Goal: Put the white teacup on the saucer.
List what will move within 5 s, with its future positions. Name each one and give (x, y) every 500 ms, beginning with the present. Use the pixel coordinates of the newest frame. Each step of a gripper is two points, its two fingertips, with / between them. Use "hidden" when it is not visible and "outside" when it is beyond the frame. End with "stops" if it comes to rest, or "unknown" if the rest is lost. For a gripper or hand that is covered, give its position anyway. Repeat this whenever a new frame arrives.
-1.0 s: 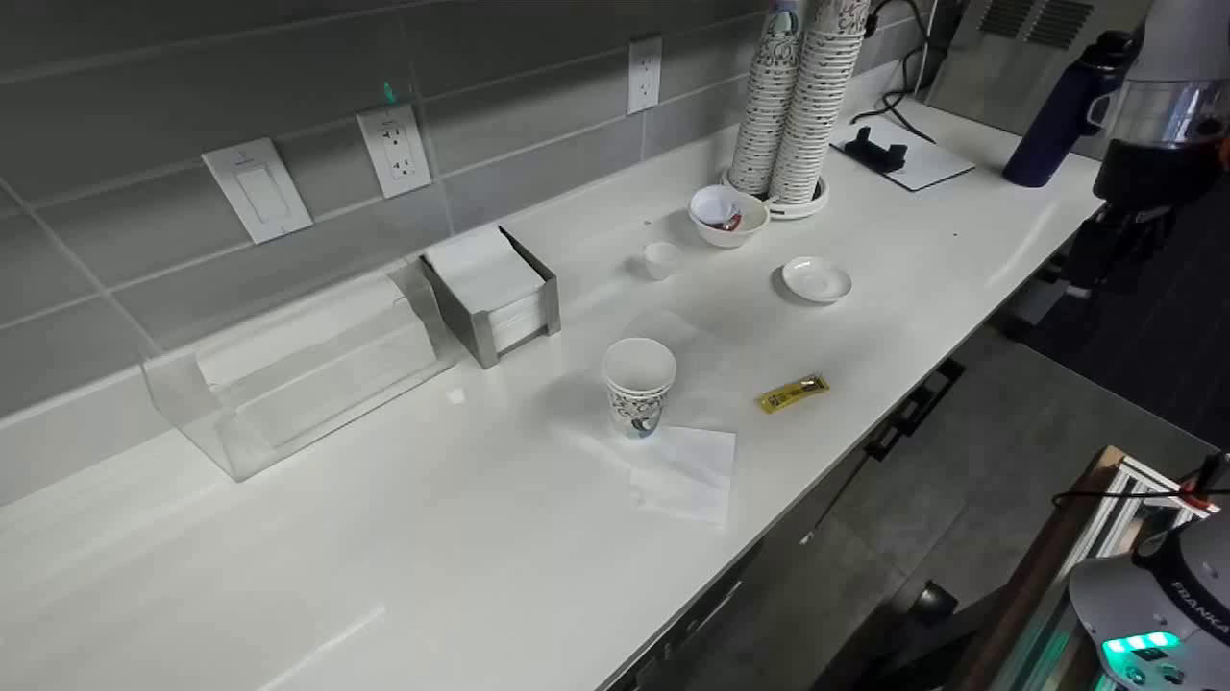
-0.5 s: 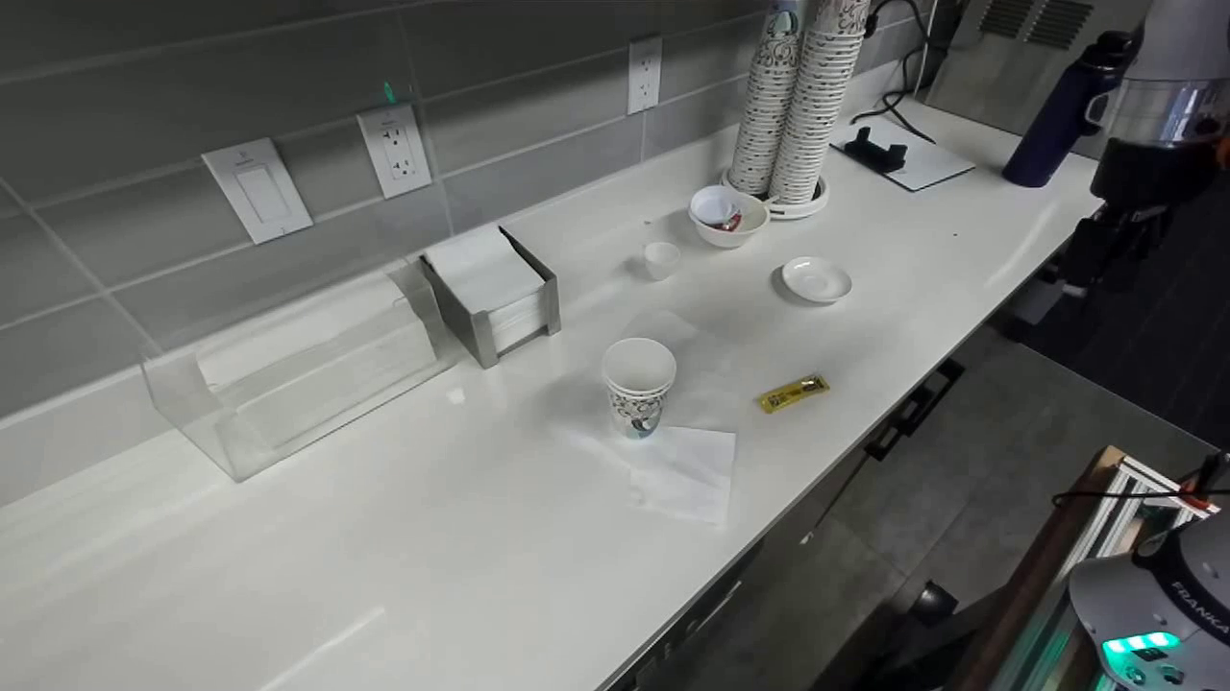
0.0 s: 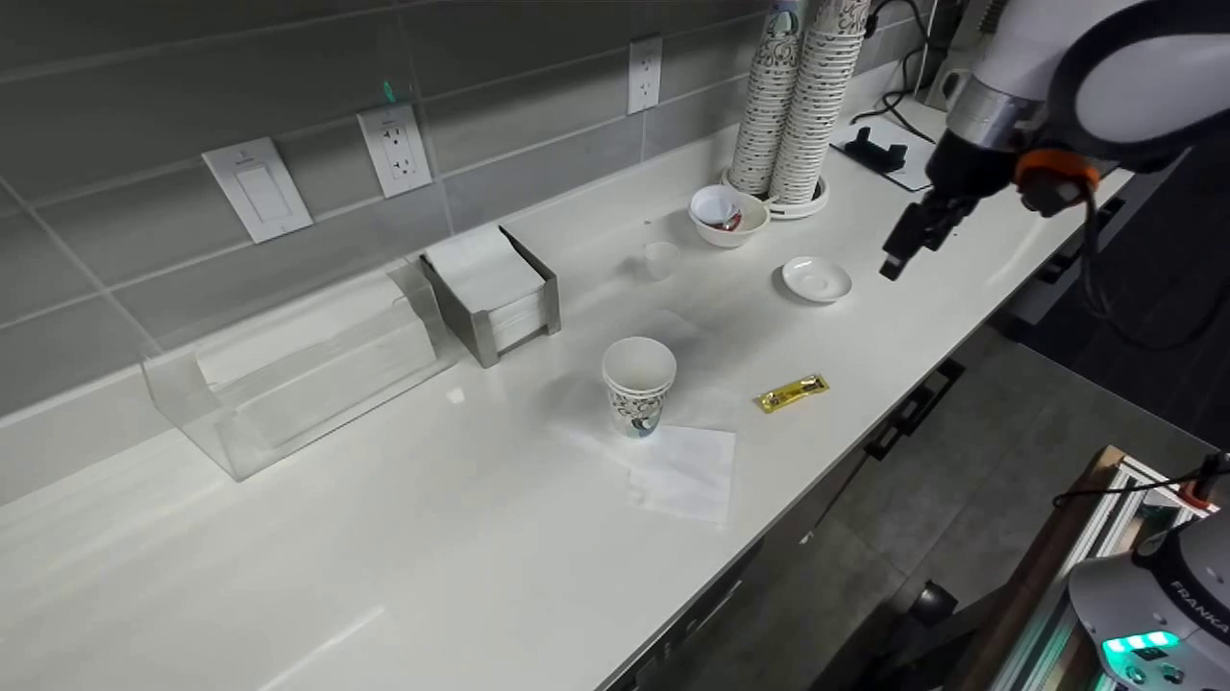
white teacup: (659, 259) (659, 259) (659, 259) (659, 259) (659, 259) (659, 260) (659, 260) (671, 250) (738, 224) (801, 224) (821, 245)
gripper: (928, 247)/(889, 274) (827, 224)/(789, 244) (797, 241)/(749, 251) (737, 245)/(687, 246) (700, 254)/(661, 254) (687, 256)/(654, 255) (681, 264)/(671, 263) (677, 247)/(672, 247) (746, 210)/(741, 209) (844, 237)/(839, 236) (840, 248)/(834, 247)

